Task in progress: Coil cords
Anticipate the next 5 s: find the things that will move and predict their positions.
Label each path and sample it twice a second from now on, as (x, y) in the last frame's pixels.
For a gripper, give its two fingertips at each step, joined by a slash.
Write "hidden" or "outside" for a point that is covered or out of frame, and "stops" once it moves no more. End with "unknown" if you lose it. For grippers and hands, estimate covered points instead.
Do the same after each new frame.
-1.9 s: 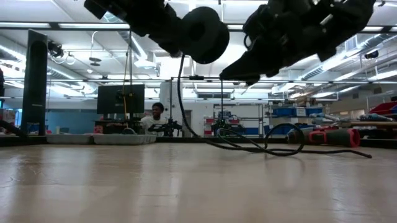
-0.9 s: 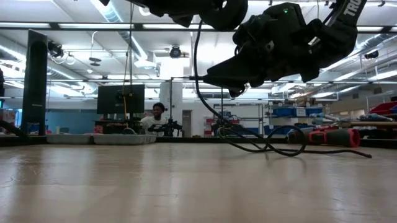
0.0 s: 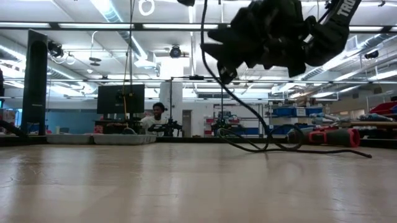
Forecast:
black spool: hidden hidden hidden hidden hidden hidden hidden hidden (216, 6) (207, 20) (208, 17)
black cord: (262, 122) (259, 120) (258, 118) (257, 118) (258, 118) (258, 118) (255, 118) (253, 117) (254, 114) (261, 109) (270, 113)
robot's left gripper: outside outside outside outside outside outside outside outside outside (194, 20)/(194, 20) (191, 28)/(191, 28)
robot's right gripper: (209, 36)/(202, 47) (209, 27)/(201, 39) (209, 24)/(201, 37) (209, 24)/(201, 37) (209, 35)/(203, 45) (207, 43)/(201, 52) (203, 51)/(200, 59) (205, 65)/(205, 65) (214, 54)/(214, 54) (230, 44)/(230, 44) (264, 68)/(264, 69)

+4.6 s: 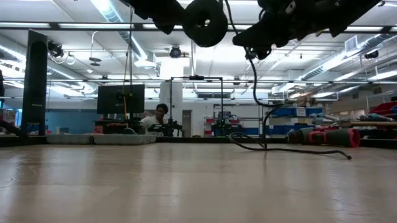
black spool: (205, 22) (209, 16) (213, 9) hidden (205, 5) (196, 28) (198, 28) (200, 27) (203, 27) (205, 27) (195, 54)
black cord: (262, 108) (272, 114) (283, 120) (274, 119) (259, 109) (256, 97) (253, 95) (249, 90) (246, 82) (242, 75) (244, 68)
robot's left gripper: (193, 23)/(193, 23) (193, 26)/(193, 26) (200, 12)/(200, 12) outside outside (180, 33)/(180, 33) (185, 36)/(185, 36) (195, 18)/(195, 18) outside (191, 14)/(191, 14) (185, 64)/(185, 64)
robot's right gripper: (234, 41)/(234, 41) (267, 73)/(266, 74) (268, 99)/(268, 100) (257, 118)/(257, 118) (239, 97)/(240, 97) (237, 60)/(237, 60) (244, 61)/(244, 61) (245, 68)/(245, 68) (244, 71)/(244, 71) (233, 44)/(233, 44) (233, 12)/(233, 12)

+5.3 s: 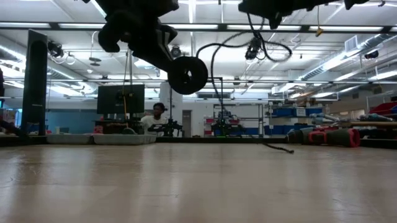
black spool: (187, 75) (186, 76) (190, 64) (193, 51) (197, 38) (201, 49) (197, 45) (192, 42) (179, 41) (166, 26) (167, 30)
black cord: (246, 64) (263, 100) (268, 106) (272, 112) (277, 118) (281, 131) (269, 130) (259, 129) (257, 132) stops
robot's left gripper: (177, 75)/(177, 75) (175, 76)/(175, 76) (170, 75)/(170, 75) (172, 55)/(172, 55) (185, 40)/(185, 40) (192, 48)/(192, 48) (191, 42)/(191, 42) (187, 45)/(187, 45) (169, 37)/(169, 37) (159, 28)/(159, 28) (160, 30)/(160, 30)
robot's right gripper: (239, 7)/(239, 8) (268, 72)/(268, 73) (299, 119)/(298, 123) (348, 109)/(346, 119) (318, 69)/(313, 85) (288, 46)/(282, 60) (253, 45)/(250, 54) (243, 53)/(240, 59) (243, 69)/(242, 77) (230, 78)/(230, 85) (208, 81)/(208, 88)

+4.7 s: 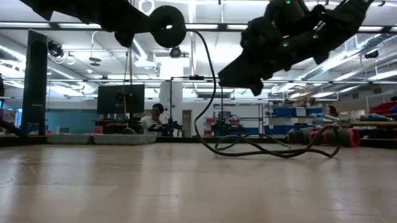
black spool: (167, 27) (167, 33) (167, 37) (167, 37) (168, 33) (172, 30) (178, 29) (177, 33) (177, 32) (179, 25) (182, 26)
robot's left gripper: (159, 27)/(159, 27) (159, 31)/(159, 31) (159, 36)/(159, 36) (159, 36)/(159, 36) (159, 35)/(159, 35) (164, 20)/(164, 20) (172, 26)/(172, 26) (168, 33)/(168, 33) (168, 32)/(168, 32) (170, 22)/(170, 22) (175, 22)/(175, 22)
robot's right gripper: (219, 76)/(220, 84) (204, 88)/(204, 95) (206, 88)/(205, 94) (208, 92)/(207, 98) (207, 90)/(206, 95) (204, 84)/(203, 89) (202, 79)/(201, 84) (204, 85)/(204, 86) (205, 83)/(204, 87) (204, 75)/(202, 81) (203, 74)/(201, 80)

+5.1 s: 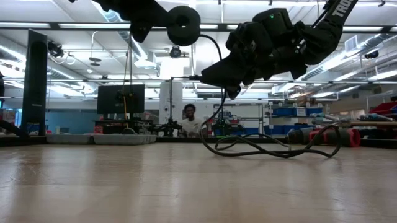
black spool: (183, 26) (191, 22) (201, 10) (202, 26) (205, 40) (200, 50) (194, 62) (186, 61) (180, 64) (178, 66) (177, 68)
robot's left gripper: (175, 23)/(175, 23) (179, 22)/(179, 22) (194, 11)/(194, 11) (194, 29)/(194, 29) (198, 40)/(198, 40) (193, 52)/(193, 52) (186, 61)/(186, 61) (178, 56)/(178, 56) (171, 62)/(171, 62) (169, 64)/(169, 64) (167, 66)/(167, 66)
robot's right gripper: (203, 74)/(201, 80) (203, 75)/(202, 81) (205, 72)/(204, 78) (204, 73)/(203, 79) (207, 76)/(205, 82) (219, 92)/(217, 98) (221, 97)/(220, 102) (224, 102)/(222, 107) (221, 100)/(220, 104) (222, 105)/(221, 107) (223, 106)/(223, 106)

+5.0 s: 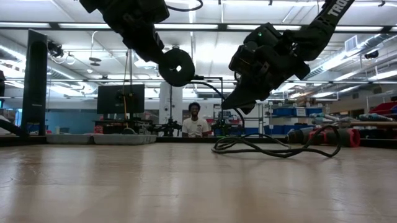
black spool: (177, 68) (180, 62) (187, 50) (203, 38) (211, 27) (218, 12) (220, 12) (223, 8) (226, 4) stops
black cord: (264, 138) (264, 133) (265, 125) (259, 122) (252, 128) (248, 131) stops
robot's left gripper: (167, 66)/(167, 66) (169, 61)/(169, 61) (176, 45)/(176, 45) (192, 37)/(192, 37) (200, 30)/(200, 30) (206, 16)/(206, 16) (208, 14)/(208, 14) outside outside (216, 1)/(216, 1) (216, 3)/(216, 3)
robot's right gripper: (223, 106)/(223, 106) (221, 73)/(221, 73) (221, 39)/(221, 39) (209, 29)/(209, 29) (201, 41)/(200, 41) (208, 50)/(207, 51) (215, 55)/(213, 57) (226, 63)/(225, 65) (225, 61)/(224, 63) (226, 61)/(224, 63) (225, 64)/(225, 65)

